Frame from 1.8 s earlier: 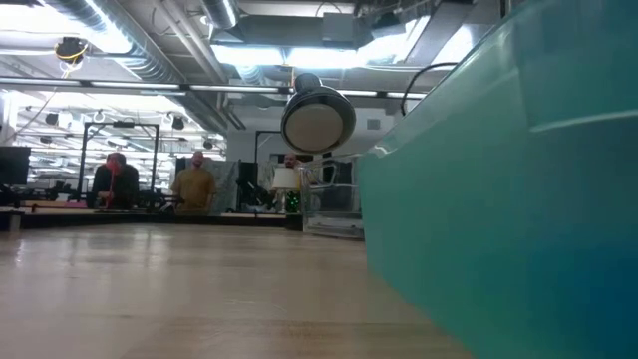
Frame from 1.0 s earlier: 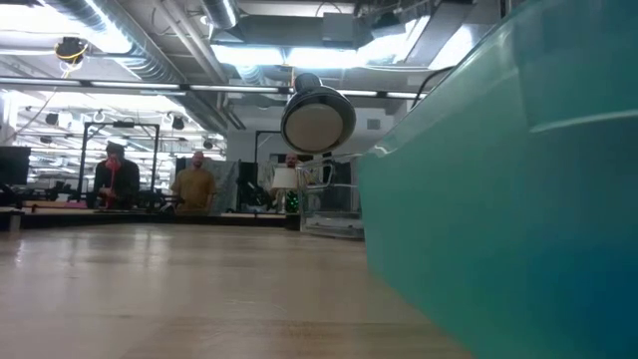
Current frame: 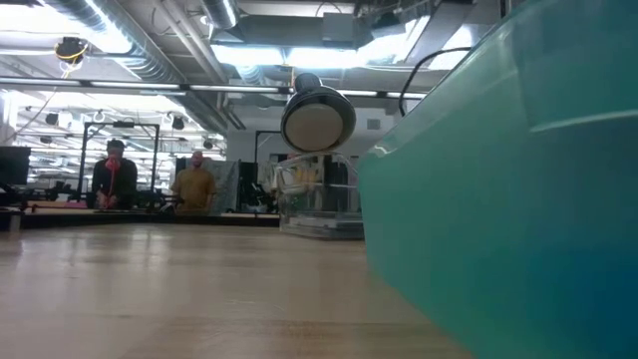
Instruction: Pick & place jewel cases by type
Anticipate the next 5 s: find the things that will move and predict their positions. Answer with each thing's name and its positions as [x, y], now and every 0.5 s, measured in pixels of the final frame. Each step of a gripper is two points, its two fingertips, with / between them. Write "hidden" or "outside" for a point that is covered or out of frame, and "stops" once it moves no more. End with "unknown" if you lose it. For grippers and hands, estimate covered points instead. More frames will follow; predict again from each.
robot's right gripper: [541, 249]/[541, 249] [503, 217]/[504, 217] [504, 200]/[504, 200] [510, 224]/[510, 224] [544, 251]/[544, 251] [488, 237]/[488, 237] [419, 222]/[419, 222] [484, 218]/[484, 218] [515, 256]/[515, 256] [433, 239]/[433, 240] [435, 199]/[435, 199]

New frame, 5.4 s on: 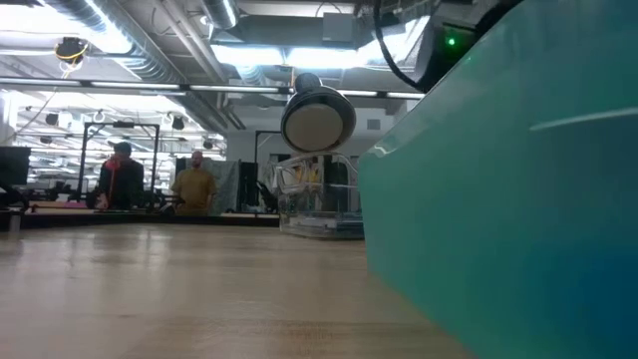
blue jewel case: hidden hidden [385, 243] [385, 243] [385, 243] [385, 243] [388, 243] [392, 243] [399, 243] [401, 243] hidden
robot's left gripper: outside outside outside outside [296, 131]/[314, 124] [351, 154]/[392, 135] [346, 208]/[397, 188] [359, 262]/[412, 244] [363, 262]/[415, 245] [368, 243]/[417, 224] [381, 236]/[433, 211]
robot's right gripper: [491, 240]/[491, 240] [442, 254]/[442, 254] [398, 188]/[398, 188] [476, 174]/[475, 174] [539, 240]/[539, 240] [526, 253]/[526, 253] [502, 263]/[502, 263] [496, 258]/[496, 258] [495, 263]/[495, 263] stops

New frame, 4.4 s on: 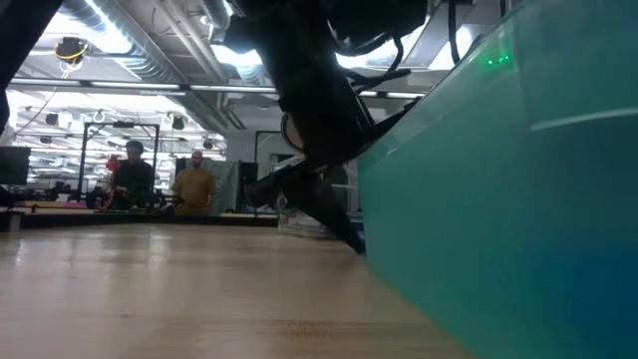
teal plastic bin: [523, 189] [528, 194] [532, 199] stops
blue jewel case: [401, 243] hidden hidden hidden hidden [381, 146] hidden hidden hidden hidden hidden
robot's left gripper: [371, 246]/[420, 226] [374, 238]/[425, 216] [445, 197]/[498, 154] [435, 194]/[477, 162] [433, 204]/[462, 185] [380, 158]/[383, 157] outside outside outside outside outside
robot's right gripper: [494, 263]/[493, 263] [493, 263]/[493, 263] [492, 263]/[491, 263] [485, 258]/[484, 258] [488, 259]/[488, 259] [498, 260]/[497, 260] [496, 249]/[496, 249] [469, 188]/[468, 189] [414, 112]/[413, 113] [404, 98]/[404, 99] [390, 110]/[390, 111]

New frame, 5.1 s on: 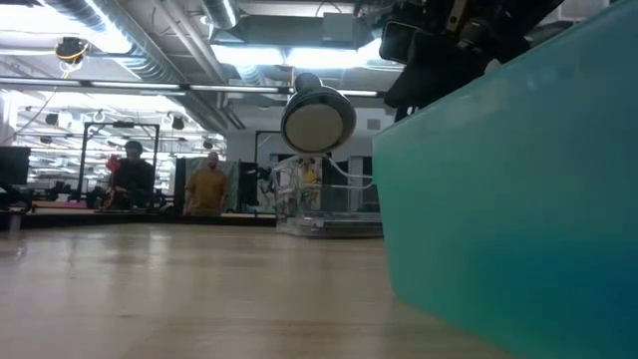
blue jewel case: hidden hidden [301, 2] [347, 7] [384, 9] [391, 8] hidden hidden hidden [473, 0] hidden
robot's right gripper: [388, 109]/[387, 110] [398, 69]/[395, 73] outside outside outside outside outside outside outside outside outside

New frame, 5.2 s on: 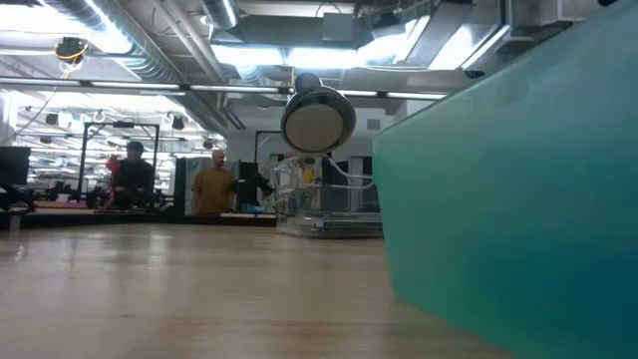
robot's left gripper: outside outside outside outside outside outside outside [243, 50]/[243, 49] [169, 84]/[169, 84] [155, 80]/[155, 80] [153, 83]/[153, 83]
robot's right gripper: outside outside outside outside outside [471, 8]/[481, 26] [484, 9]/[499, 9] [470, 88]/[470, 88] [475, 83]/[475, 83] stops

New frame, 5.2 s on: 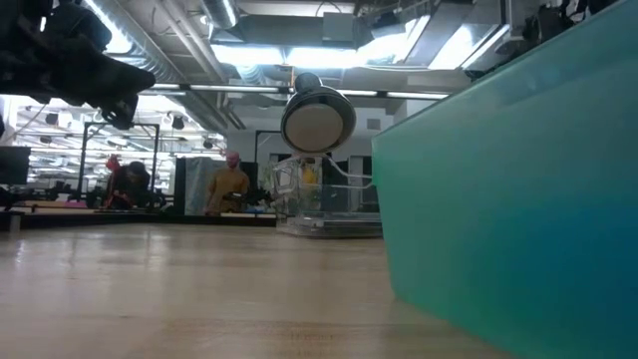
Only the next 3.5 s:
robot's right gripper: [474, 83]/[474, 84] [476, 82]/[476, 82] [493, 92]/[493, 92] [515, 94]/[515, 94] [513, 98]/[512, 98] stops

